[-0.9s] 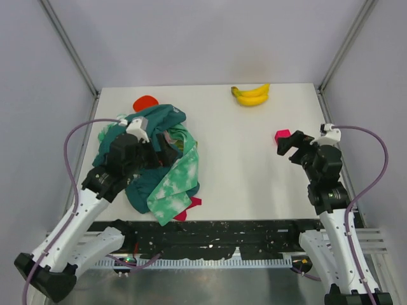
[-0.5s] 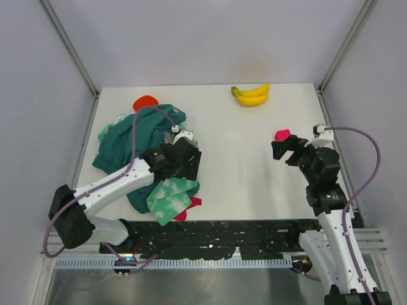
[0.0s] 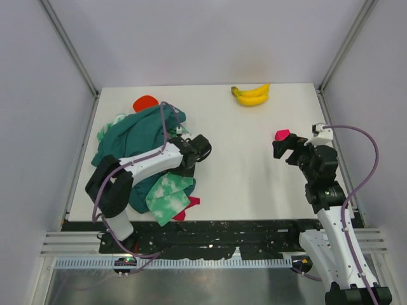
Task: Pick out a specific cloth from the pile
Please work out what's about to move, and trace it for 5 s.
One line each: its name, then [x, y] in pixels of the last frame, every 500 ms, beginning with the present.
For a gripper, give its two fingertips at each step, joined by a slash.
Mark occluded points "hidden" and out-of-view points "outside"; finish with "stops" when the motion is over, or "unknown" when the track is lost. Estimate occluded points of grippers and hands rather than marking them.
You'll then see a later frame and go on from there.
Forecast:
lime green shorts: hidden [182, 144] [165, 145] [160, 146] [162, 150] [180, 143] [266, 110] [261, 116] [251, 121] [239, 138] [236, 150]
dark teal garment: [142, 152] [136, 151] [126, 144] [124, 144] [123, 144] [130, 142] stops
green tie-dye cloth: [173, 179] [163, 176] [143, 175] [140, 175] [141, 173] [151, 165] [139, 177] stops
red cloth: [184, 206] [177, 201] [162, 194] [161, 195] [163, 193] [179, 179] [170, 194] stops
left gripper: [182, 167]/[190, 175] [167, 162]/[175, 167] [137, 162]/[145, 167] [132, 162]/[140, 168] [130, 161]/[138, 166] [137, 151]/[147, 157] [128, 163]/[136, 169] [130, 152]/[140, 165] [130, 141]/[144, 161] [128, 143]/[146, 165] [129, 148]/[148, 169]
right gripper: [275, 155]/[287, 163] [265, 150]/[280, 159] [191, 144]/[203, 151] [169, 141]/[175, 154] [167, 144]/[170, 151] [195, 131]/[198, 135] [280, 69]/[283, 74] [289, 63]/[291, 68] [286, 63]/[288, 69] [254, 104]/[256, 110] [231, 148]/[242, 150]

